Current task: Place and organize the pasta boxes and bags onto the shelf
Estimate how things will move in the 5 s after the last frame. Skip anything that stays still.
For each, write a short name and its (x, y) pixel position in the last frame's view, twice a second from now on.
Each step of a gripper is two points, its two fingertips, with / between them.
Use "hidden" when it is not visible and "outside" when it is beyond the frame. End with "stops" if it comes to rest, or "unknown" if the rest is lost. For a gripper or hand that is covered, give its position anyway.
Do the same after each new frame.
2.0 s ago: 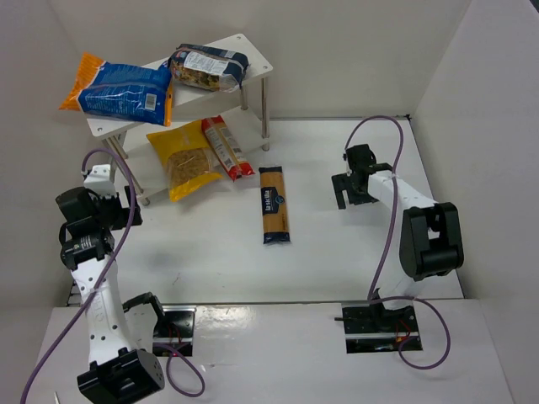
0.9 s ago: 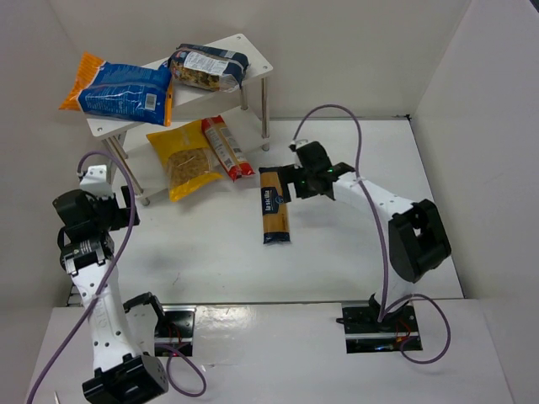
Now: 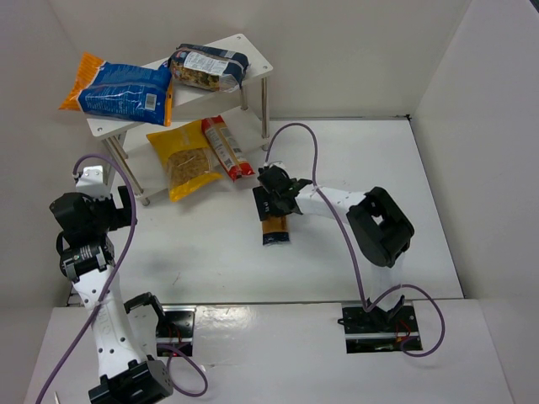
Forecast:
dark blue spaghetti bag: (274, 205) (271, 204) (264, 200) (275, 202) (281, 195) (284, 210) (286, 226) (286, 226) (286, 225) (286, 225) (280, 220)
robot's right gripper: (265, 215)/(291, 208) (261, 219)/(286, 211) (263, 209)/(271, 206) (276, 207)/(284, 202) (284, 195)/(291, 190) (283, 158)/(283, 158) (278, 217)/(298, 196) (279, 234)/(297, 213) (280, 244)/(296, 223) (281, 241)/(298, 223) (281, 229)/(287, 223)

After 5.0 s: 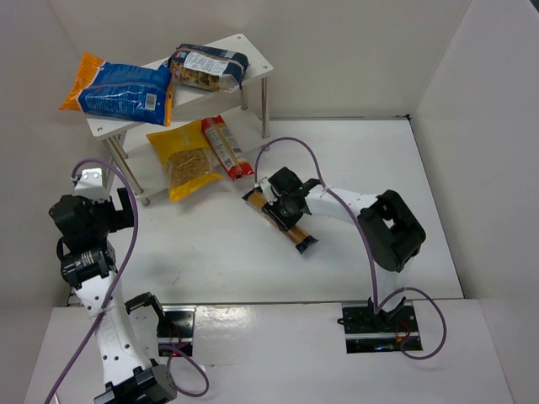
dark blue spaghetti bag: (280, 220) (280, 217) (282, 219) (285, 229) (285, 229) (285, 229) (285, 226) (282, 220) (270, 218) (266, 216) (264, 218)
robot's left gripper: (94, 209)/(129, 205) (94, 209)/(129, 205) (94, 209)/(129, 205) (94, 209)/(129, 205) (94, 209)/(129, 205) (94, 209)/(129, 205) (94, 209)/(129, 205) (94, 209)/(129, 205) (95, 209)/(130, 205) (116, 205)/(149, 208) (154, 198)/(178, 215)
robot's right gripper: (281, 229)/(287, 223) (281, 223)/(287, 216) (277, 211)/(284, 204) (274, 190)/(274, 190) (279, 227)/(295, 205) (282, 240)/(295, 217) (285, 246)/(297, 224) (287, 228)/(290, 222) (274, 225)/(278, 219) (268, 221)/(271, 214) (266, 221)/(269, 215)

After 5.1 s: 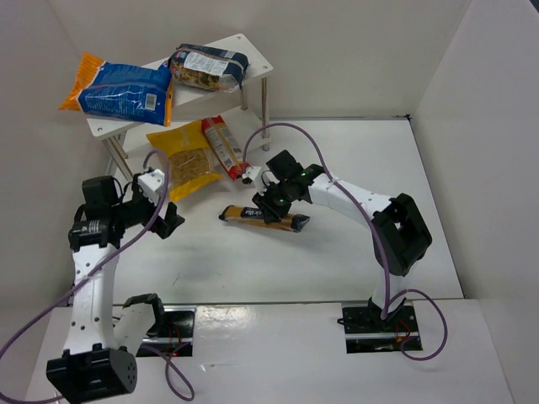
dark blue spaghetti bag: (264, 218) (261, 218) (258, 217) (256, 218) (254, 223) (255, 246) (255, 246) (255, 246) (255, 246) (255, 246) (253, 242)
robot's left gripper: (164, 199)/(184, 219) (194, 206)/(205, 231) (207, 210)/(214, 237) (211, 214)/(217, 240) (213, 216)/(218, 242) (217, 219)/(221, 245) (214, 216)/(219, 242) (234, 235)/(236, 261) (241, 235)/(245, 261) (248, 237)/(252, 262) (247, 244)/(248, 252)
robot's right gripper: (265, 221)/(269, 215) (263, 218)/(266, 212) (260, 216)/(262, 211) (258, 218)/(258, 212) (255, 218)/(255, 212) (248, 208)/(248, 208) (264, 223)/(270, 203) (319, 186)/(334, 173) (317, 187)/(332, 174) (316, 189)/(331, 176) (316, 191)/(330, 178)

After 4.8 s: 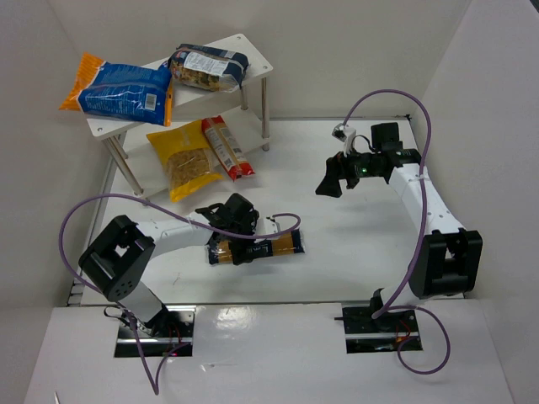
dark blue spaghetti bag: (255, 247) (249, 235) (237, 214) (210, 191) (184, 176) (161, 173) (146, 174) (147, 171) (147, 167) (147, 165) (148, 171)
robot's left gripper: (246, 236)/(250, 261) (251, 236)/(252, 242) (230, 217)/(232, 222) (205, 198)/(210, 202) (179, 182)/(185, 184) (148, 182)/(155, 182) (141, 184)/(148, 182) (145, 181)/(151, 180) (143, 172)/(149, 170) (140, 169)/(146, 167) (136, 169)/(151, 165)

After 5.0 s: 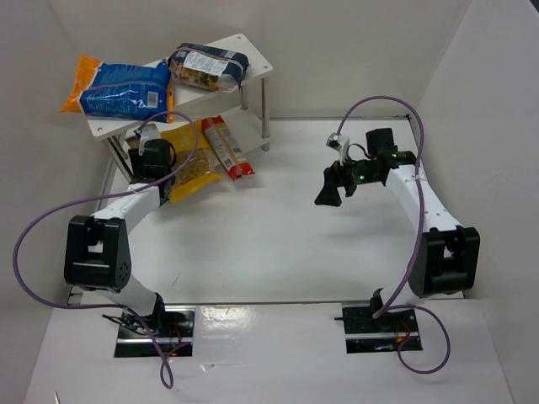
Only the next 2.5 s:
robot's left gripper: (136, 169)/(151, 165) (133, 169)/(158, 164) (146, 163)/(178, 165) (129, 189)/(162, 194) (116, 201)/(149, 201) (119, 202)/(152, 203)
robot's right gripper: (315, 202)/(326, 187) (315, 204)/(326, 189) (315, 204)/(325, 187) (330, 187)/(354, 174) (359, 194)/(388, 192) (362, 193)/(392, 191)

